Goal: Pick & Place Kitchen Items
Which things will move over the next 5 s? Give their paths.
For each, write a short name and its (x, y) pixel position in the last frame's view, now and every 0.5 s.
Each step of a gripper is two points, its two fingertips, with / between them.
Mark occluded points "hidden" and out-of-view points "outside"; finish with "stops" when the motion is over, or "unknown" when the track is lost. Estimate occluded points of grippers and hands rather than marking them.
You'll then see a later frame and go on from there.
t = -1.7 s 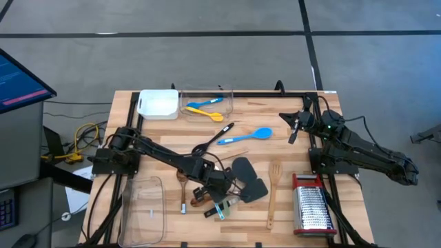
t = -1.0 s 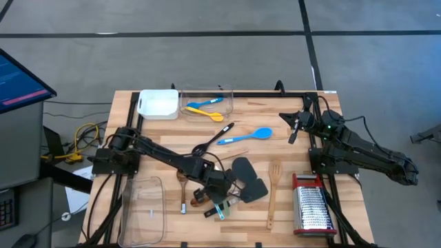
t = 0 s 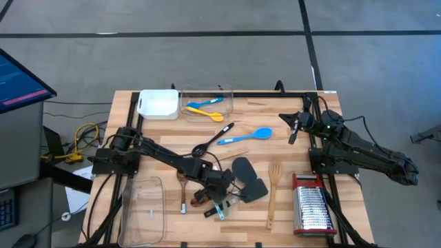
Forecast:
pale green knife: (223, 194) (224, 194) (224, 194) (226, 191) (229, 187) (228, 141) (206, 96) (193, 85) (177, 85) (163, 91) (160, 94)
robot's left gripper: (225, 191)/(220, 195) (226, 193)/(221, 196) (224, 194)/(223, 195) (224, 194)/(223, 195) (232, 184)/(231, 185) (230, 139)/(230, 140) (207, 89)/(207, 90) (192, 80)/(192, 81) (176, 86)/(177, 87) (164, 92)/(164, 93) (160, 94)/(160, 95)

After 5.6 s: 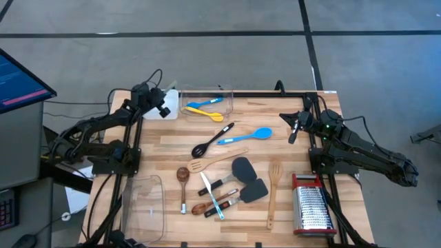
pale green knife: (162, 94) (162, 94) (162, 94) (164, 100) (164, 102) (164, 102) (162, 102) (156, 103) (153, 103) stops
robot's left gripper: (165, 93)/(165, 94) (164, 93)/(164, 93) (164, 92)/(165, 94) (163, 92)/(165, 94) (163, 87)/(165, 89) (168, 93)/(168, 93) (174, 108)/(174, 108) (177, 109)/(177, 109) (178, 107)/(178, 107) (179, 105)/(179, 105) (168, 104)/(168, 104)

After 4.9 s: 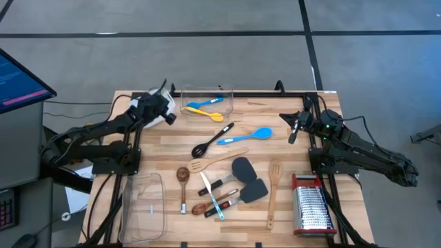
pale green knife: (152, 103) (153, 102) (160, 107) (167, 114) (170, 116) (170, 116) (169, 116) (168, 116) (167, 114) (165, 112) (165, 111)
white plastic bin: (152, 107) (153, 107) (157, 110) (161, 114) (162, 115) (161, 114) (160, 114) (160, 113) (160, 111) (159, 108) (159, 107)
robot's left gripper: (169, 102)/(169, 102) (171, 108)/(171, 108) (180, 114)/(180, 114) (178, 109)/(178, 109) (171, 127)/(171, 127) (167, 138)/(167, 138) (157, 129)/(157, 129) (161, 129)/(161, 129) (158, 133)/(158, 133) (151, 123)/(151, 123) (148, 119)/(148, 119)

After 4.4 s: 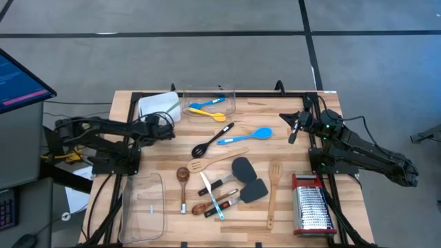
robot's left gripper: (152, 126)/(152, 126) (147, 119)/(147, 119) (157, 130)/(157, 130) (178, 138)/(178, 138) (202, 148)/(202, 148) (213, 133)/(213, 133) (252, 151)/(252, 151) (263, 174)/(263, 174) (248, 180)/(248, 181) (256, 164)/(256, 164) (241, 188)/(241, 188)

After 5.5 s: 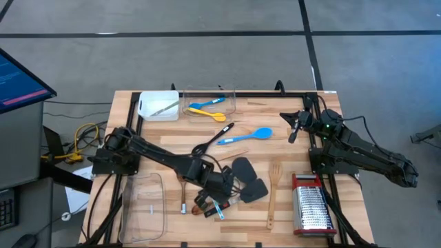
blue-handled white knife: (212, 196) (212, 196) (212, 196) (212, 196) (212, 196) (212, 196) (214, 196) (217, 197) (218, 191) (214, 160) (201, 136)
robot's left gripper: (224, 194)/(223, 195) (221, 197)/(221, 198) (216, 198)/(216, 198) (212, 195)/(209, 199) (216, 196)/(211, 202) (214, 196)/(209, 201) (215, 198)/(213, 201) (215, 200)/(214, 201) (222, 198)/(222, 198) (223, 162)/(223, 162) (208, 116)/(209, 116)

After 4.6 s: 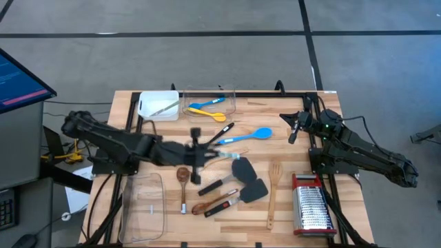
blue-handled white knife: (214, 154) (197, 131) (181, 109) (167, 91) (163, 94) (159, 96) (158, 97) (161, 99) (164, 102) stops
robot's left gripper: (220, 153)/(220, 153) (205, 109)/(205, 109) (185, 90)/(185, 91) (172, 90)/(173, 90) (168, 95)/(168, 95) (162, 95)/(162, 95) (165, 94)/(165, 94) (167, 99)/(167, 100) (167, 100)/(168, 100) (166, 99)/(169, 101) (172, 96)/(174, 98)

